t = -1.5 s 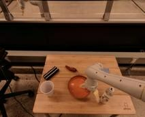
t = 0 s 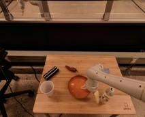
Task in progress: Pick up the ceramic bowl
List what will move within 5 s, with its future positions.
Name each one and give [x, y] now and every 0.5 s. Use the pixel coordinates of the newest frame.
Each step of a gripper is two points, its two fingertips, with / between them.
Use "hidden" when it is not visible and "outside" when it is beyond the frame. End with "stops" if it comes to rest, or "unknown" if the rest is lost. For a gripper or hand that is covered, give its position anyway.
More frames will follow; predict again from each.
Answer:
orange ceramic bowl: [80, 87] [80, 87] [80, 87] [80, 87] [80, 87] [84, 90] [82, 88] [82, 88] [82, 85] [82, 83] [81, 81]
robot's right gripper: [95, 101]/[81, 89] [96, 101]/[81, 89] [96, 101]/[81, 90] [95, 101]/[82, 90] [94, 101]/[83, 91] [92, 99]/[85, 93] [90, 95]/[89, 95] [89, 95]/[88, 94] [91, 92]/[90, 91] [90, 88]/[89, 87] [91, 89]/[88, 86]

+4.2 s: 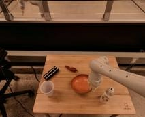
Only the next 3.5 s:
orange ceramic bowl: [82, 84] [82, 82] [81, 81] [81, 80] [81, 79] [80, 78] [80, 77] [79, 76]
robot's right gripper: [91, 91]/[90, 90] [91, 89]/[88, 86] [90, 87]/[89, 86] [90, 85]/[89, 85] [89, 84]/[88, 83] [88, 83]/[88, 82] [88, 81]/[87, 81] [87, 80]/[86, 80]

